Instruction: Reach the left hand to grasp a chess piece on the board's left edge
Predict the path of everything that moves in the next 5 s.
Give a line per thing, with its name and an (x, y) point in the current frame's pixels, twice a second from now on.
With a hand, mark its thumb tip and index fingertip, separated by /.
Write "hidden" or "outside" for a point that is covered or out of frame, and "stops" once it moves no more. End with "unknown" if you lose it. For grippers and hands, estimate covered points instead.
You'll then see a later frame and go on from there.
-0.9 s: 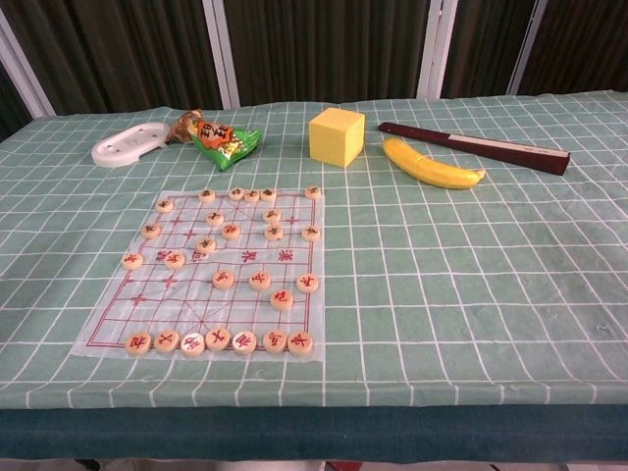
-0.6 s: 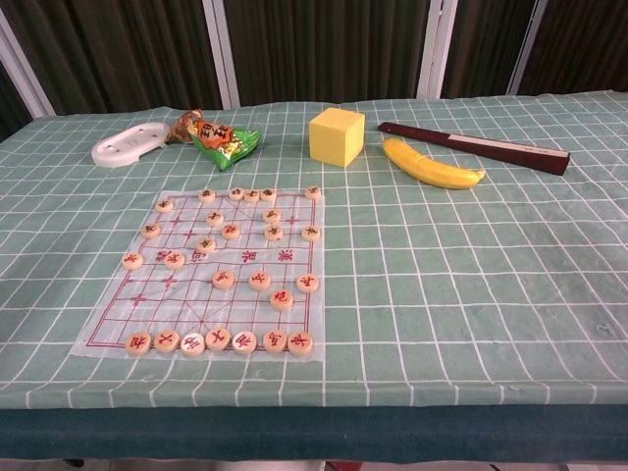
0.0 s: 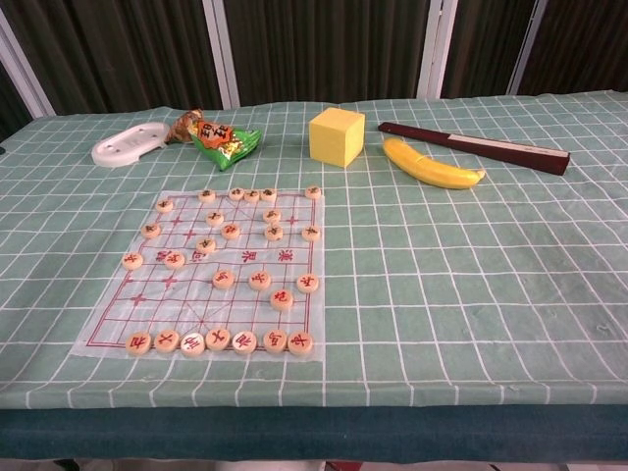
round wooden chess piece with red character: (132, 261) (132, 261) (132, 261) (132, 261) (133, 261) (132, 259) (134, 250) (139, 240) (150, 242) stops
left robot hand: outside (54, 237)/(75, 212) (105, 254)/(121, 233) (128, 265)/(140, 244) (134, 271)/(145, 254) (136, 266)/(143, 253) (138, 257)/(145, 244) (143, 247)/(150, 235) (150, 246)/(158, 229) (140, 228)/(155, 197) outside

